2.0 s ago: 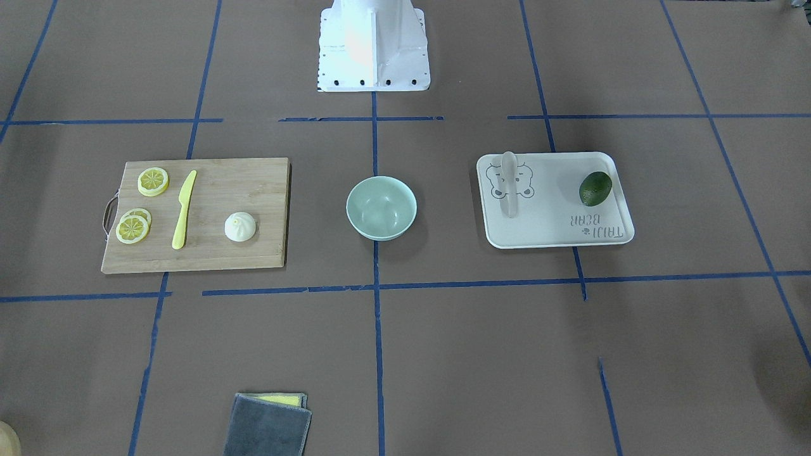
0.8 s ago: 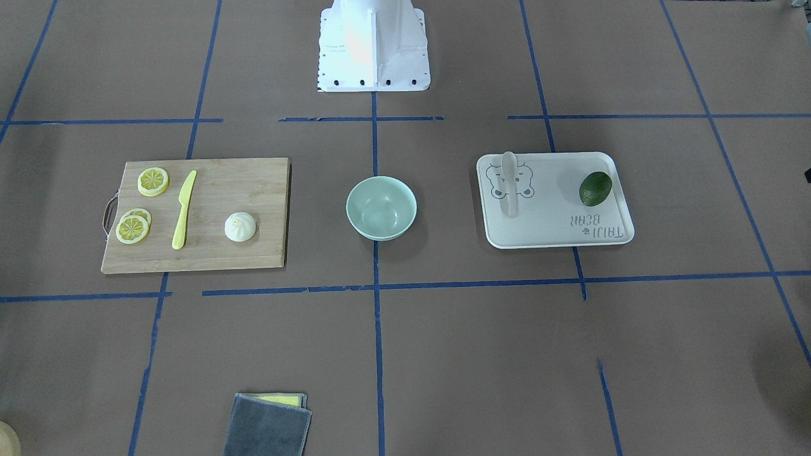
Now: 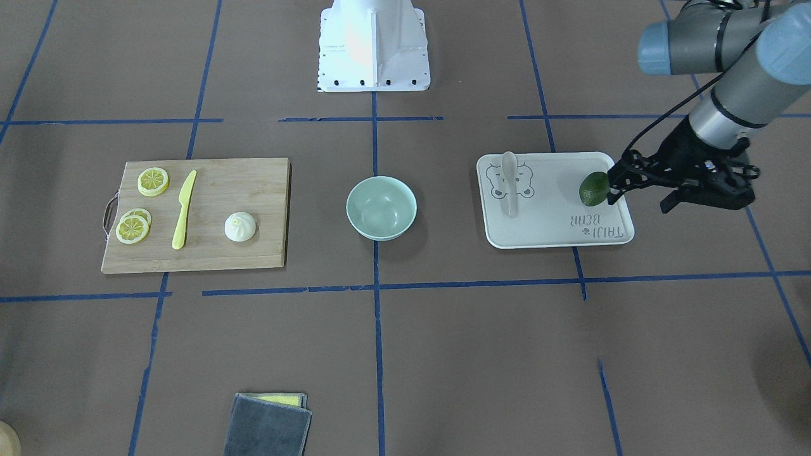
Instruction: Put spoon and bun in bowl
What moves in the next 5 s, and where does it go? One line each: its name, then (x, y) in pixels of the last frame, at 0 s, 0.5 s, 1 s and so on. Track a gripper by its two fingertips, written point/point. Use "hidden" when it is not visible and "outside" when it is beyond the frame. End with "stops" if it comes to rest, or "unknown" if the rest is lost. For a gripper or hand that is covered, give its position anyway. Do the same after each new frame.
white spoon: (509, 182) (509, 182) (509, 182) (509, 182) (509, 182) (509, 182) (509, 182) (509, 182) (518, 191) (528, 202) (521, 200)
robot's left gripper: (643, 210)/(595, 202) (571, 202)/(527, 199) (537, 196)/(498, 197) (530, 198)/(494, 199) (525, 196)/(492, 197) (522, 194)/(490, 195) (518, 195)/(495, 196) (510, 195)/(503, 195) (519, 200)/(512, 200) (521, 207)/(513, 208) (513, 207)/(505, 208)
robot's right gripper: outside outside (15, 208)/outside (57, 201)/(3, 204) (73, 199)/(19, 203) (79, 199)/(25, 203) (82, 199)/(28, 203) (84, 199)/(30, 204) (108, 200)/(54, 205) (178, 208)/(126, 211) (242, 213)/(193, 214)

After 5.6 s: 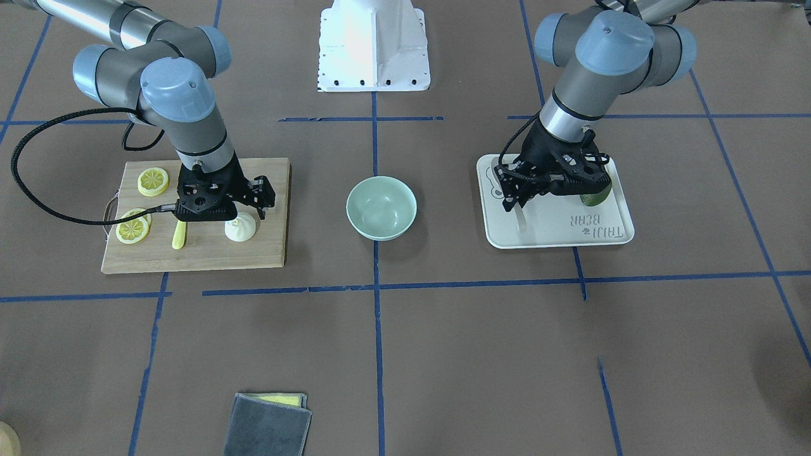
white spoon: (512, 198) (512, 198) (490, 201) (465, 205) (441, 209) (418, 214) (395, 218) (385, 221) stops
white bun: (241, 227) (241, 227) (239, 227) (238, 228) (236, 226) (234, 221) (232, 216) (249, 210) (286, 205) (330, 201) (358, 202)
robot's left gripper: (512, 208)/(504, 208) (512, 208)/(504, 208) (512, 209)/(504, 209) (485, 217)/(478, 218) (439, 231)/(431, 232) (401, 234)/(394, 234) (394, 225)/(386, 225) (421, 211)/(385, 210) (469, 214)/(426, 211) (531, 215)/(483, 211) (601, 220)/(550, 215)
robot's right gripper: (261, 216)/(214, 217) (259, 222)/(213, 222) (260, 225)/(220, 225) (245, 227)/(237, 227) (239, 224)/(232, 224) (234, 218)/(229, 218) (234, 214)/(229, 214) (245, 210)/(239, 210) (300, 196)/(294, 197) (346, 204)/(341, 205) (368, 202)/(363, 204)

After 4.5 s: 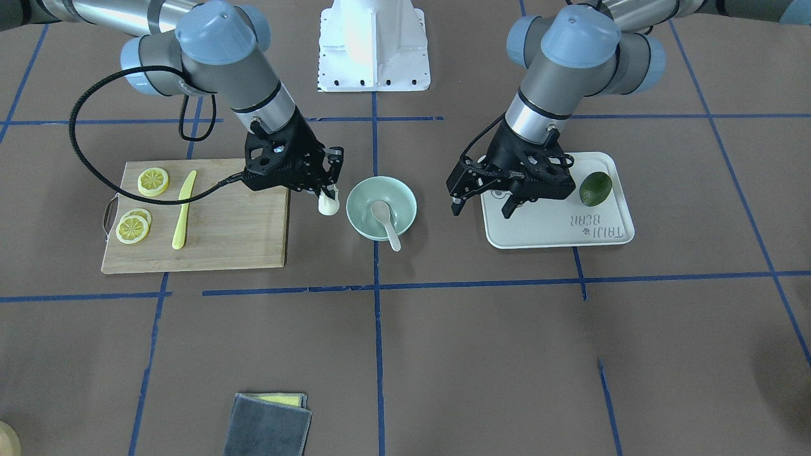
white bun: (328, 201) (356, 202) (367, 201) (369, 197) (375, 194) stops
robot's left gripper: (526, 215)/(479, 211) (597, 220)/(546, 214) (669, 227)/(614, 221) (728, 228)/(669, 221) (757, 228)/(695, 221) (793, 226)/(729, 219) outside/(794, 208) outside/(808, 185) outside stops
robot's right gripper: (345, 203)/(339, 204) (367, 202)/(362, 204) (385, 201)/(367, 204) (407, 192)/(363, 199) (414, 188)/(369, 195) (415, 188)/(370, 195) (401, 192)/(355, 199) (303, 202)/(252, 210) (155, 203)/(96, 216) outside outside

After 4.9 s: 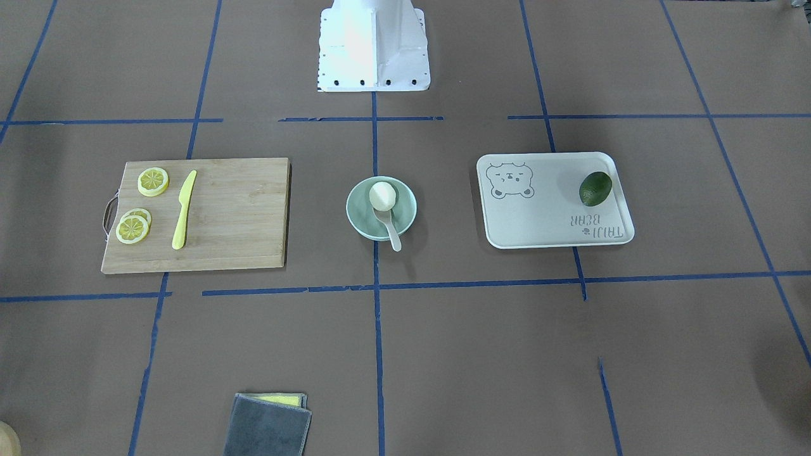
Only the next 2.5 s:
robot's left gripper: outside/(810, 168) outside outside outside stops

